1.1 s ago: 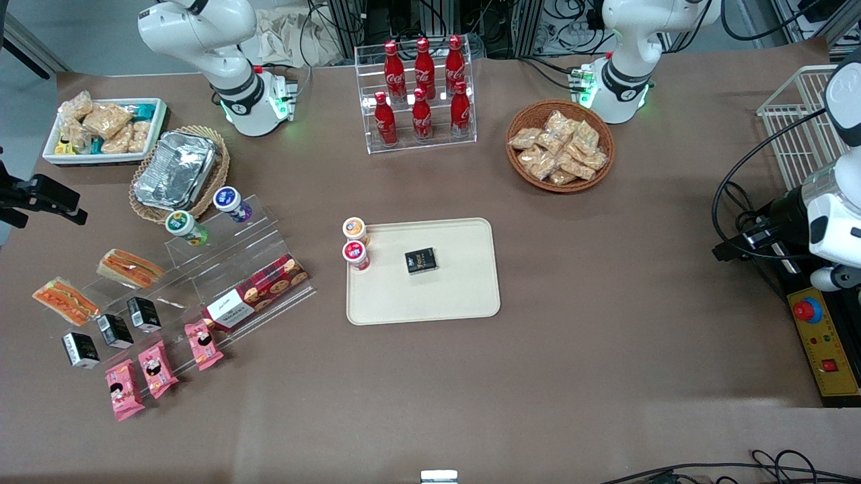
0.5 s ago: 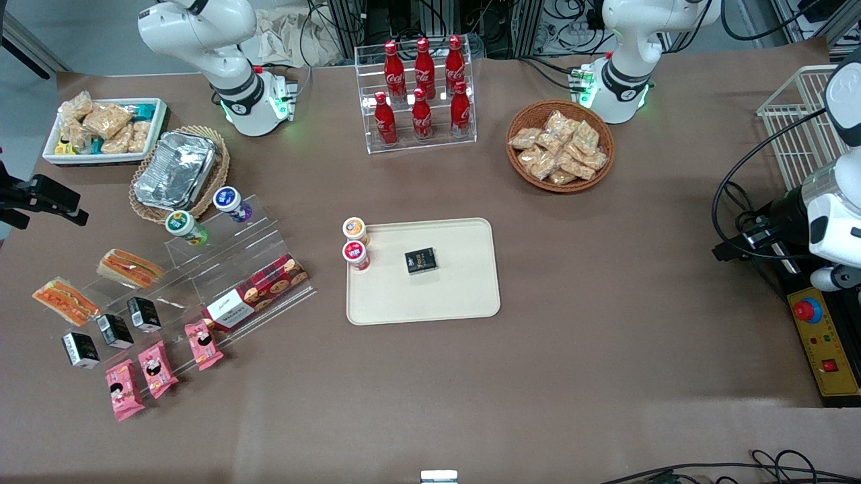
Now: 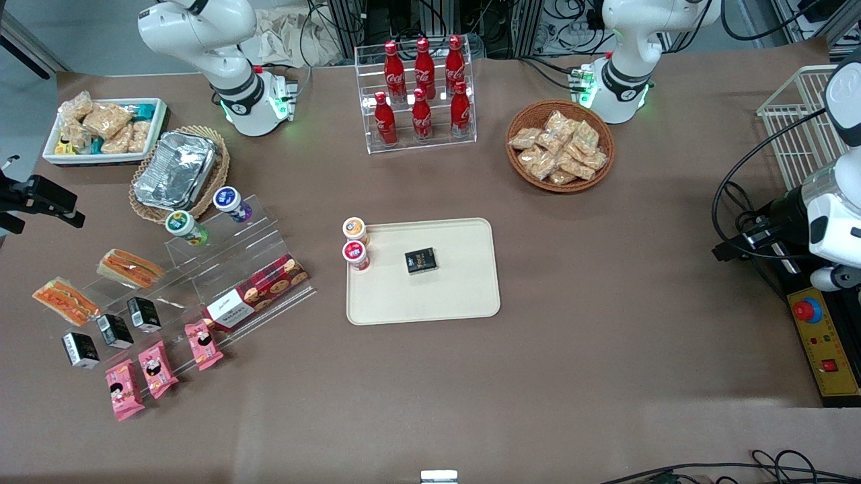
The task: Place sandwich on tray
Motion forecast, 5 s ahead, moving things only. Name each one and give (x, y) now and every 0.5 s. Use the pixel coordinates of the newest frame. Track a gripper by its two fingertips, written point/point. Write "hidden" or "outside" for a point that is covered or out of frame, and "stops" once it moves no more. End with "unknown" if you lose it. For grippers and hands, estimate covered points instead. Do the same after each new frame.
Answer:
gripper: (27, 227)/(82, 222) (31, 234)/(86, 228) (14, 246)/(69, 245) (2, 269)/(57, 273) outside/(31, 275) outside/(48, 275) (5, 289)/(51, 268) (19, 304)/(59, 272) (33, 306)/(68, 274) (39, 307)/(72, 276) (43, 307)/(63, 288)

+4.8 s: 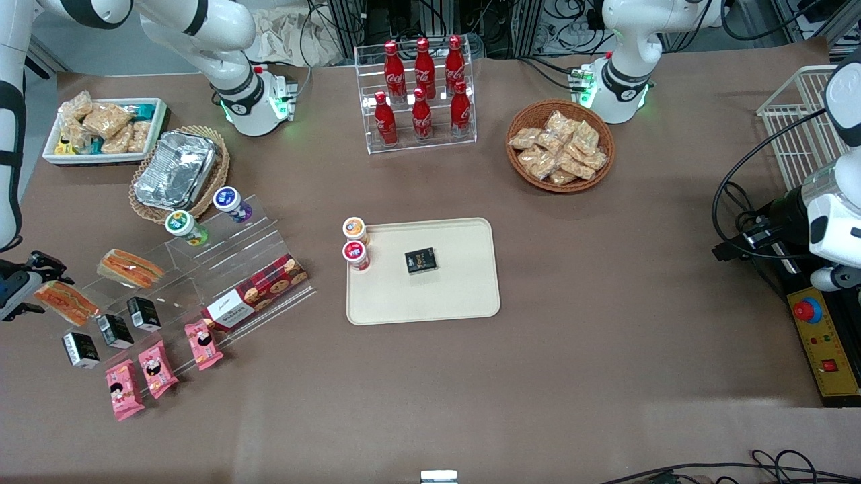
wrapped triangular sandwich: (66, 301) (60, 305) (58, 310) (107, 304) (222, 271) (346, 247) (398, 251) (415, 274) (418, 280) (419, 285) (420, 289)
gripper: (42, 307)/(69, 281) (48, 302)/(55, 295) (26, 309)/(33, 302) (83, 300)/(88, 294) (196, 270)/(200, 263) (328, 239)/(331, 233) (408, 248)/(410, 243) (427, 270)/(429, 265) (426, 289)/(429, 281) (405, 303)/(424, 273) (353, 279)/(394, 257)

